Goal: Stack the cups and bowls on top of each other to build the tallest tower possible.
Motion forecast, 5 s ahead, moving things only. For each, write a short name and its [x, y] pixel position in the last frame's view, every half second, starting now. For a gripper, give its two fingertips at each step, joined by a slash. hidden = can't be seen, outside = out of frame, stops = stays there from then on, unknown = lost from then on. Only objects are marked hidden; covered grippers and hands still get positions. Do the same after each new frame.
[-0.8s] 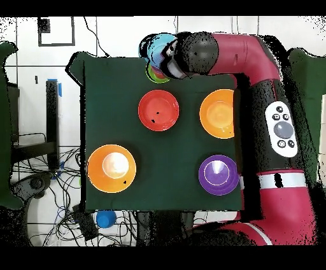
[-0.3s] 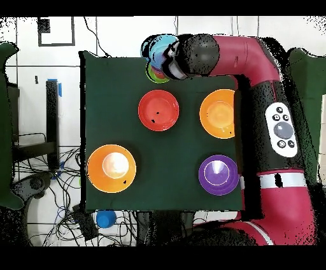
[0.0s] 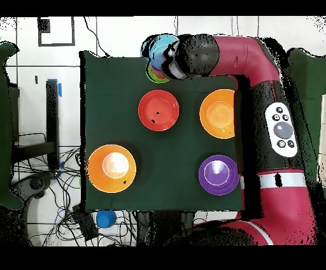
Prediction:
gripper: [179, 60]/[179, 60] [179, 61]/[179, 61] [176, 64]/[176, 64] [175, 65]/[175, 65] [175, 64]/[175, 64] [172, 61]/[180, 69] [172, 61]/[180, 69] [172, 61]/[180, 69] [172, 60]/[180, 69] [172, 59]/[180, 68] [171, 58]/[179, 66]

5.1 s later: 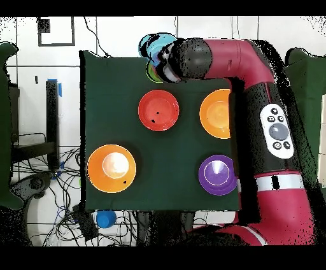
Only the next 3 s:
gripper: [170, 57]/[178, 66] [165, 56]/[174, 64] [165, 48]/[175, 57] [161, 45]/[171, 55] [157, 48]/[168, 58] [158, 52]/[168, 61] [162, 53]/[172, 63]

